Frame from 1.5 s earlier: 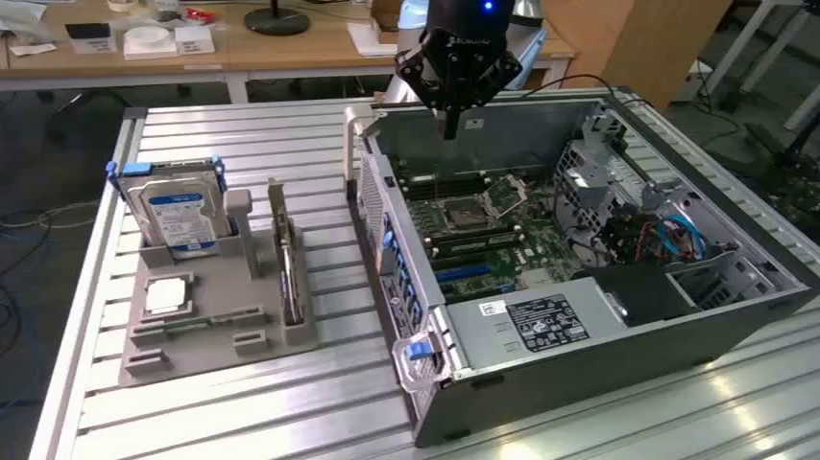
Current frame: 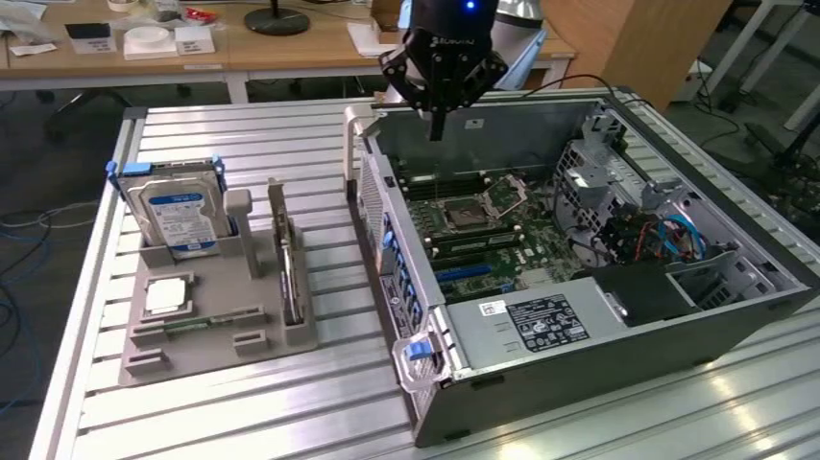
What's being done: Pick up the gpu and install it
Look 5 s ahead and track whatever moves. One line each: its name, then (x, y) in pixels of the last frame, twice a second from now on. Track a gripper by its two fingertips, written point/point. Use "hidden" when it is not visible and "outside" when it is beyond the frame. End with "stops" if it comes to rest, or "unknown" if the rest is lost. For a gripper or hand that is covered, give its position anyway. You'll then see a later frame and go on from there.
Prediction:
black two-finger gripper: (433, 139)/(439, 139) (426, 140)/(433, 140) (419, 140)/(426, 140) (413, 141)/(419, 141) (406, 142)/(413, 142) (399, 142)/(406, 142) (392, 143)/(400, 143) (386, 144)/(393, 144) (379, 144)/(387, 144) (373, 144)/(379, 144) (365, 145)/(373, 145)

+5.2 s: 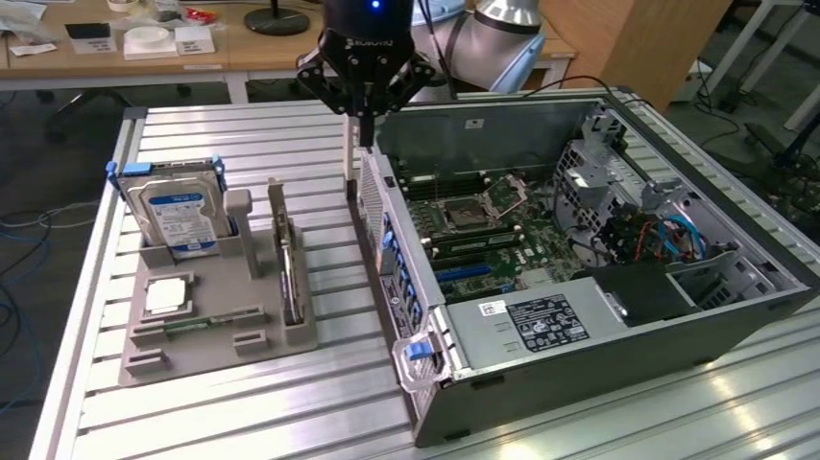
black two-finger gripper: (363, 146)/(370, 146) (356, 146)/(364, 146) (349, 147)/(357, 147) (342, 148)/(350, 148) (335, 148)/(343, 148) (328, 148)/(337, 148) (322, 149)/(330, 149) (315, 150)/(323, 150) (307, 151)/(316, 151) (301, 152)/(310, 151) (292, 153)/(301, 152)

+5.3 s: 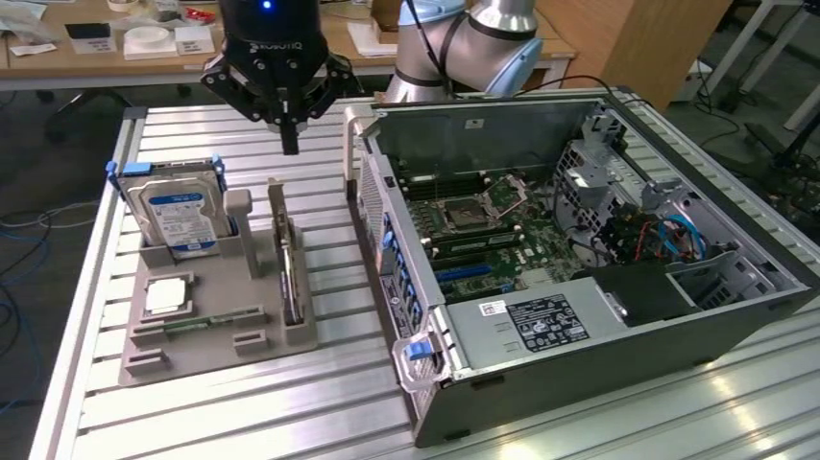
black two-finger gripper: (287, 153)/(296, 153) (278, 155)/(287, 154) (272, 158)/(280, 156) (267, 160)/(276, 159) (264, 163)/(273, 162) (264, 164)/(273, 162) (264, 164)/(273, 162) (263, 164)/(274, 162) (254, 164)/(282, 162) (243, 164)/(292, 160) (239, 167)/(296, 163)

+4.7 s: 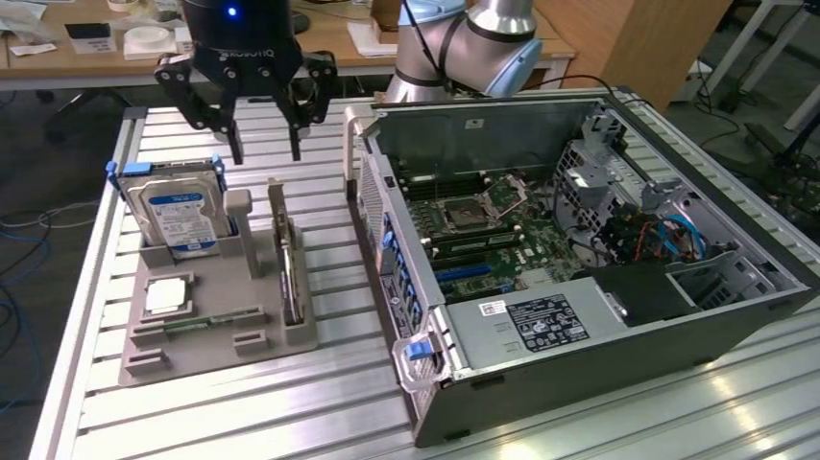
black two-finger gripper: (238, 164)/(296, 160) (239, 170)/(297, 165) (240, 177)/(297, 171) (242, 183)/(298, 178) (243, 190)/(298, 185) (244, 197)/(299, 192) (245, 203)/(299, 197) (246, 208)/(300, 202) (247, 214)/(300, 208) (247, 217)/(300, 211) (248, 221)/(301, 214)

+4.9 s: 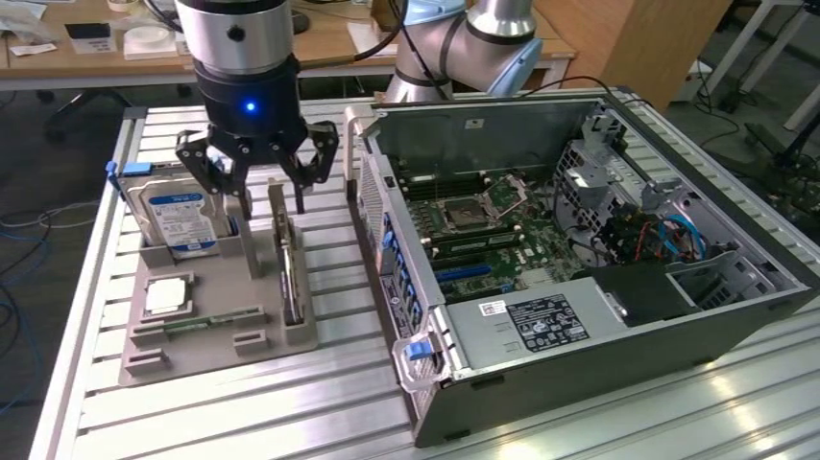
black two-finger gripper: (247, 220)/(301, 213) (248, 225)/(302, 219) (250, 230)/(302, 224) (252, 237)/(304, 230) (254, 244)/(306, 237) (256, 251)/(307, 244) (258, 257)/(309, 250) (260, 262)/(310, 255) (262, 266)/(310, 258) stops

